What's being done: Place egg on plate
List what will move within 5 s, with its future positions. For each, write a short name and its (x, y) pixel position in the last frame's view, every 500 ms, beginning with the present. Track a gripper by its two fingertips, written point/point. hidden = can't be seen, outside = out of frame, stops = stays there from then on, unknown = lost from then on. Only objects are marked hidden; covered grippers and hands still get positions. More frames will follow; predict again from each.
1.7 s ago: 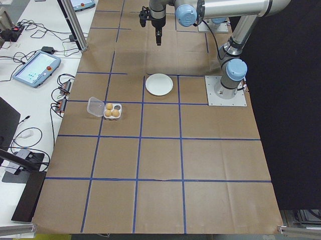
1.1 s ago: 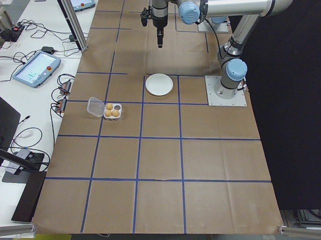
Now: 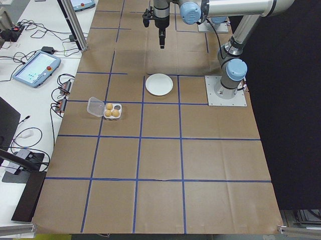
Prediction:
robot's left gripper: (162, 49)/(163, 38) (160, 56)/(160, 45) (144, 76)/(144, 65) (126, 95)/(127, 84) (117, 111)/(119, 99) (115, 118)/(117, 106) (112, 118)/(114, 107) (114, 118)/(116, 107) (115, 119)/(117, 108) (116, 117)/(117, 112) (117, 113)/(117, 113)

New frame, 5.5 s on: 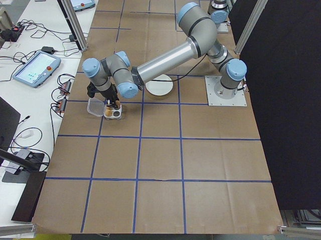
brown egg: (117, 104) hidden hidden hidden (151, 85) (150, 84) (150, 83) (149, 83) hidden hidden hidden
robot's left gripper: (117, 104)/(117, 104) (131, 83)/(131, 83) (151, 78)/(151, 77) (155, 85)/(152, 75) (151, 87)/(148, 77) (135, 96)/(136, 84) (118, 103)/(126, 92) (104, 107)/(117, 101) (96, 109)/(110, 107) (97, 111)/(111, 110) (100, 115)/(112, 114)

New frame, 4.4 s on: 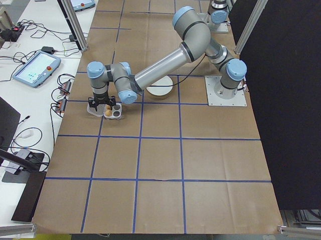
brown egg: (108, 113) (108, 113) (108, 113) (108, 113) (108, 113) (107, 113) (107, 113) (109, 111) (113, 107) (132, 98) (147, 91)
robot's left gripper: (97, 110)/(111, 109) (100, 114)/(112, 113) (100, 115)/(112, 114) (101, 115)/(112, 113) (100, 113)/(112, 112) (101, 113)/(112, 112) (104, 114)/(109, 113) (106, 112)/(106, 112) (113, 107)/(113, 107) (132, 97)/(132, 97) (147, 88)/(147, 88)

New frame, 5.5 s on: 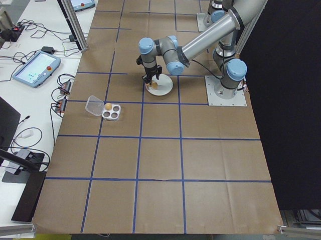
brown egg: (154, 86) (156, 87) (157, 89) stops
brown egg: (108, 106) (108, 106) (108, 106) (108, 106) (108, 106) (108, 106) (108, 106) (108, 106) (108, 107) (111, 105) (126, 97)
robot's left gripper: (149, 85)/(159, 78) (146, 86)/(156, 79) (130, 91)/(142, 83) (116, 99)/(126, 90) (110, 104)/(116, 93) (108, 109)/(113, 98) (105, 113)/(110, 102) (106, 112)/(110, 103) (108, 110)/(109, 107) (108, 107)/(108, 107) (114, 100)/(114, 100)

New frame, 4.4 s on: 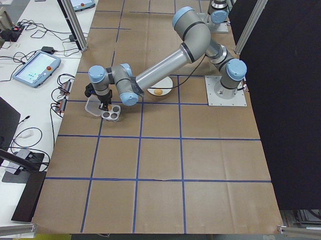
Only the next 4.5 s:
brown egg: (108, 107) (124, 99) (139, 90) (152, 83) (158, 83) (157, 83) (156, 84) stops
robot's left gripper: (108, 108)/(108, 108) (111, 102)/(111, 102) (135, 91)/(135, 91) (153, 85)/(153, 83) (157, 85)/(159, 74) (157, 81)/(160, 70) (158, 70)/(163, 59) (166, 60)/(171, 49) (174, 52)/(176, 41) (176, 43)/(176, 33)

